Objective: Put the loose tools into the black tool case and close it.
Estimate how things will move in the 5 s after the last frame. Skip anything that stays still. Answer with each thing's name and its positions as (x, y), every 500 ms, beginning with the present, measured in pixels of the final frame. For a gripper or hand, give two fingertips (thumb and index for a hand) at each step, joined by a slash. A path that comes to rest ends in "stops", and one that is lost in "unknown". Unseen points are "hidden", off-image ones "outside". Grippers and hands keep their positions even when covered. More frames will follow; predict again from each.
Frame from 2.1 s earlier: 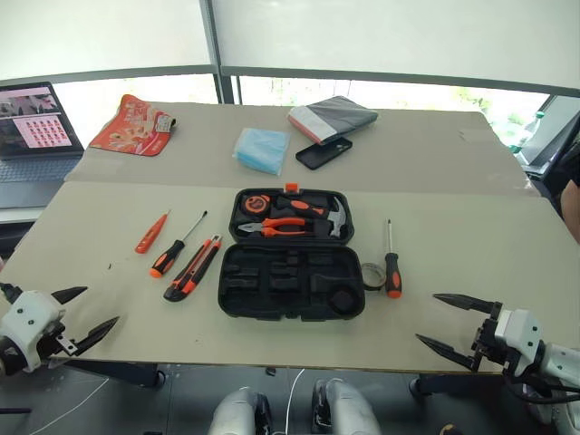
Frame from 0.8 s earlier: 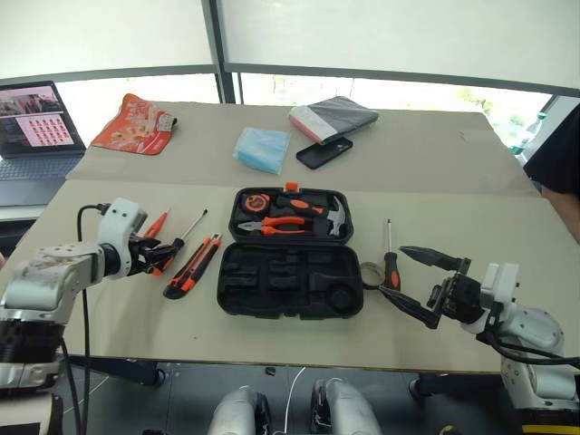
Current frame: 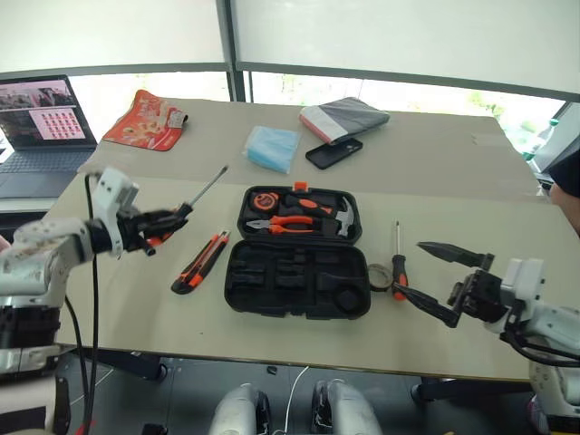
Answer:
black and orange screwdriver: (179, 215) (286, 240) (285, 250) (279, 251) stops
black and orange screwdriver: (399, 268) (395, 266) (398, 266) (398, 266) (399, 267) (399, 266) (400, 267) (401, 267) (400, 268) (408, 256) (416, 239)
left gripper: (181, 212)/(188, 220) (292, 237)/(294, 244) (288, 247)/(290, 255) (282, 248)/(284, 256) (284, 250)/(286, 258) (292, 252)/(294, 256) (292, 252)/(295, 256) (252, 243)/(256, 263) (245, 263)/(243, 306) (242, 254)/(247, 297) (236, 249)/(247, 292)
right gripper: (417, 244)/(393, 285) (423, 244)/(402, 285) (415, 247)/(391, 287) (411, 247)/(387, 286) (411, 246)/(386, 284) (411, 246)/(386, 283) (432, 256)/(400, 288) (484, 304)/(444, 323) (440, 252)/(406, 259) (426, 241)/(404, 246) (415, 230)/(407, 235)

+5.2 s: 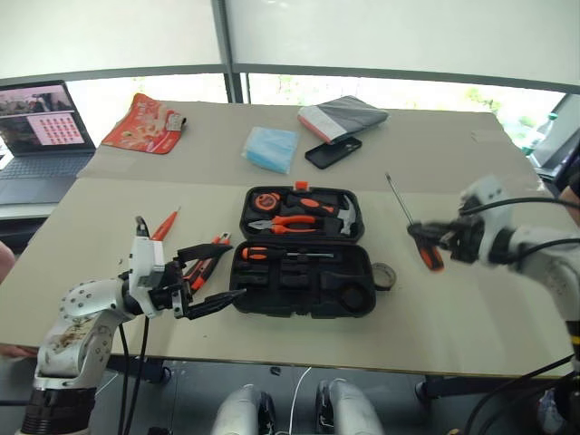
black and orange screwdriver: (420, 232) (343, 251) (325, 264) (322, 266) (317, 266) (315, 266) (321, 267) stops
orange voltage tester pen: (162, 229) (157, 230) (157, 230) (157, 230) (153, 232) (150, 234) (158, 230) (162, 228) (157, 229) (169, 217) (219, 243)
left gripper: (234, 247)/(247, 290) (212, 252)/(227, 290) (207, 255)/(223, 292) (207, 257)/(224, 294) (206, 259)/(225, 293) (180, 262)/(202, 294) (110, 276)/(142, 292) (90, 263)/(125, 264) (150, 226)/(169, 228) (168, 215)/(176, 221) (220, 235)/(222, 246)
right gripper: (411, 226)/(408, 231) (336, 245)/(338, 255) (320, 257)/(322, 269) (311, 222)/(312, 248) (308, 250)/(308, 260) (308, 251)/(305, 263) (345, 243)/(333, 270) (370, 229)/(352, 271) (354, 215)/(336, 262) (362, 221)/(344, 268) (364, 238)/(352, 286)
human hand on the left: outside outside (14, 208)/(16, 188) (14, 208)/(19, 190) (12, 212)/(17, 195) outside outside (13, 172)/(23, 162) outside outside outside

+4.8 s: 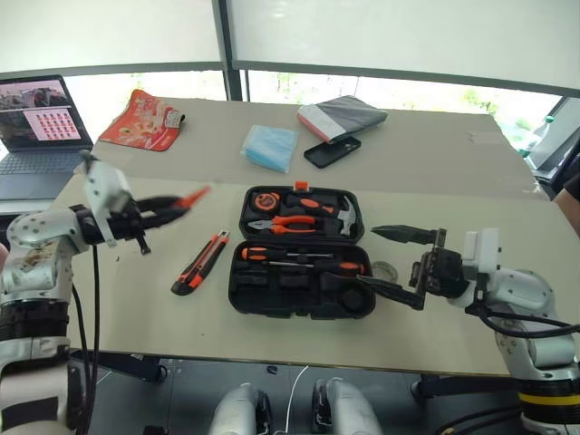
orange voltage tester pen: (182, 203) (233, 250) (256, 262) (274, 272) stops
left gripper: (184, 199)/(189, 208) (232, 243)/(234, 254) (253, 256)/(254, 266) (270, 266)/(270, 277) (270, 264)/(270, 279) (275, 261)/(276, 286) (279, 267)/(280, 278) (230, 272)/(241, 280) (103, 275)/(138, 291) (140, 269)/(169, 280) (199, 256)/(218, 265)
right gripper: (371, 229)/(355, 276) (365, 241)/(352, 289) (366, 246)/(352, 294) (366, 249)/(353, 298) (366, 251)/(354, 298) (363, 253)/(351, 300) (365, 256)/(352, 301) (372, 258)/(358, 302) (385, 260)/(372, 304) (374, 255)/(362, 301) (363, 247)/(351, 295)
human hand on the left: outside outside outside outside outside outside (19, 353)/(7, 362) (19, 353)/(7, 362) outside outside (16, 344)/(16, 352)

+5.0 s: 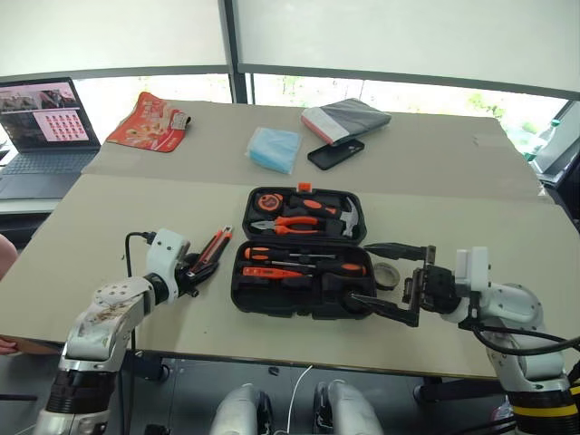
orange and black utility knife: (203, 259) (247, 261) (289, 297) (285, 298) (289, 302) stops
left gripper: (199, 256)/(218, 265) (238, 255)/(247, 272) (274, 291)/(273, 305) (276, 281)/(276, 304) (292, 259)/(290, 304) (294, 297)/(295, 303) (295, 294)/(297, 299) (276, 277)/(279, 297) (252, 257)/(256, 294) (244, 257)/(249, 303) (251, 266)/(253, 315)
right gripper: (363, 247)/(351, 295) (372, 248)/(359, 295) (382, 254)/(368, 300) (383, 257)/(369, 303) (384, 255)/(371, 299) (385, 254)/(371, 297) (390, 256)/(373, 297) (398, 261)/(386, 302) (395, 266)/(391, 308) (388, 276)/(388, 306) (376, 278)/(375, 301)

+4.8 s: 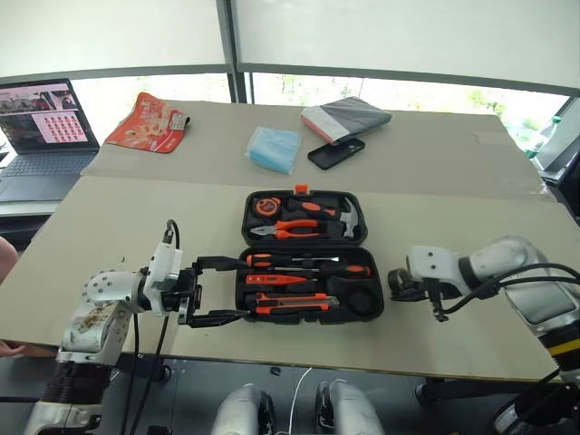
black tool case: (307, 259) (307, 259) (311, 260) (311, 260) (304, 260) (295, 268) (297, 274) (296, 272) (294, 270) (292, 259) (293, 278)
black and orange screwdriver: (285, 260) (285, 260) (289, 261) (290, 261) (282, 261) (273, 268) (274, 271) (275, 269) (273, 268) (270, 262) hidden
black and orange screwdriver: (330, 270) (330, 270) (333, 272) (334, 272) (327, 271) (318, 280) (319, 286) (319, 285) (318, 283) (314, 275) hidden
orange voltage tester pen: (277, 279) (277, 279) (281, 280) (281, 280) (274, 281) (264, 288) (264, 291) (265, 290) (263, 288) (260, 280) hidden
orange and black utility knife: (292, 304) (292, 304) (295, 304) (295, 304) (289, 304) (277, 313) (277, 317) (276, 315) (274, 313) (273, 304) hidden
roll of black tape: (399, 282) (361, 288) (367, 298) (366, 301) (358, 300) (349, 311) (350, 320) (350, 319) (347, 316) (343, 304) hidden
left gripper: (249, 265)/(251, 314) (255, 267)/(256, 316) (257, 266)/(257, 315) (220, 250)/(230, 277) (225, 247)/(230, 258) (235, 256)/(235, 262) (216, 242)/(229, 251) (231, 226)/(236, 230) (240, 227)/(243, 232) (245, 223)/(245, 229) (223, 229)/(227, 240)
right gripper: (391, 275)/(391, 298) (353, 282)/(352, 305) (365, 288)/(366, 315) (390, 254)/(386, 279) (376, 245)/(374, 258) (359, 260)/(360, 266) (379, 245)/(366, 259) (379, 230)/(360, 243) (366, 228)/(353, 240) (350, 226)/(344, 233) (371, 254)/(366, 263)

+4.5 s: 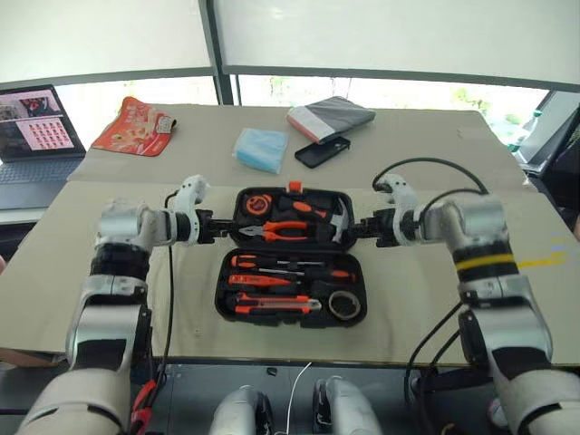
black tool case: (292, 259) (293, 278) (293, 297) (293, 304) (285, 287) (279, 269) (275, 266) (275, 267) (275, 267) (272, 267) (268, 267)
left gripper: (245, 223)/(245, 229) (223, 229)/(227, 240) (201, 236)/(210, 250) (216, 238)/(221, 247) (229, 247)/(229, 252) (225, 221)/(227, 226) (268, 229)/(270, 233) (299, 248)/(300, 253) (300, 248)/(302, 253) (294, 248)/(296, 253) (286, 247)/(288, 254)
right gripper: (350, 226)/(344, 233) (371, 254)/(366, 263) (392, 283)/(388, 294) (372, 337)/(370, 345) (335, 325)/(334, 329) (338, 279)/(336, 283) (345, 280)/(343, 283) (331, 290)/(329, 294) (317, 290)/(315, 294) (317, 287)/(315, 291) (325, 281)/(323, 285)

